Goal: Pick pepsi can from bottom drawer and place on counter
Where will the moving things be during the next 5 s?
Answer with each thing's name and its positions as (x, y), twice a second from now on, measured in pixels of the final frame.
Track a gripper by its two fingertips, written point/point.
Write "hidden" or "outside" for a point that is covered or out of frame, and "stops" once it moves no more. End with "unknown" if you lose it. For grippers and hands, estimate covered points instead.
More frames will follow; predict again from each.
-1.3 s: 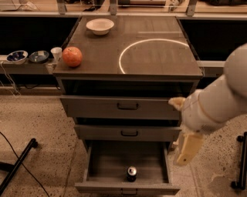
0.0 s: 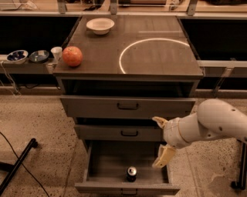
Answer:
robot gripper with yellow fingers: (152, 118)/(154, 167) (151, 123)/(153, 170) (150, 128)/(153, 174) (144, 134)/(147, 178) (139, 140)/(142, 181) (135, 145)/(137, 184) (132, 150)/(131, 187) (134, 149)/(132, 185) (134, 149)/(132, 182) (133, 151)/(131, 179) (132, 153)/(130, 179)

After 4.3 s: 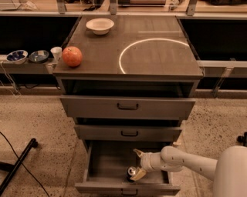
blue pepsi can: (132, 174) (132, 174) (132, 174) (132, 173) (132, 171) (133, 169) (134, 165) (133, 162) (135, 157) (138, 154) (145, 138)
robot gripper with yellow fingers: (134, 150)/(131, 179) (132, 152)/(130, 179) (131, 155)/(129, 180) (129, 159)/(128, 177) (128, 161)/(127, 174) (128, 160)/(128, 173) (128, 157)/(130, 171) (126, 154)/(130, 169) (127, 150)/(132, 165) (130, 147)/(134, 163) (137, 129)/(142, 146)

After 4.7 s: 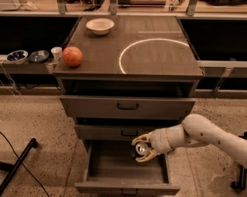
blue pepsi can: (140, 152) (147, 131) (150, 112) (146, 105) (141, 91) (138, 74) (139, 59) (140, 49) (141, 45) (144, 50) (145, 50)
robot gripper with yellow fingers: (132, 144)/(137, 160) (139, 122)/(145, 139) (141, 102)/(148, 119) (137, 96)/(144, 112) (132, 79)/(139, 97) (128, 60)/(133, 78) (130, 44)/(131, 61) (133, 34)/(131, 48) (135, 30)/(131, 42) (138, 35)/(135, 46) (139, 35)/(136, 47)

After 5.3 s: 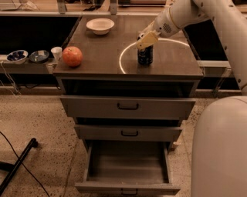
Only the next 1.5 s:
robot gripper with yellow fingers: (139, 35)/(136, 47) (145, 32)/(141, 47) (151, 29)/(145, 47) (154, 28)/(148, 47)

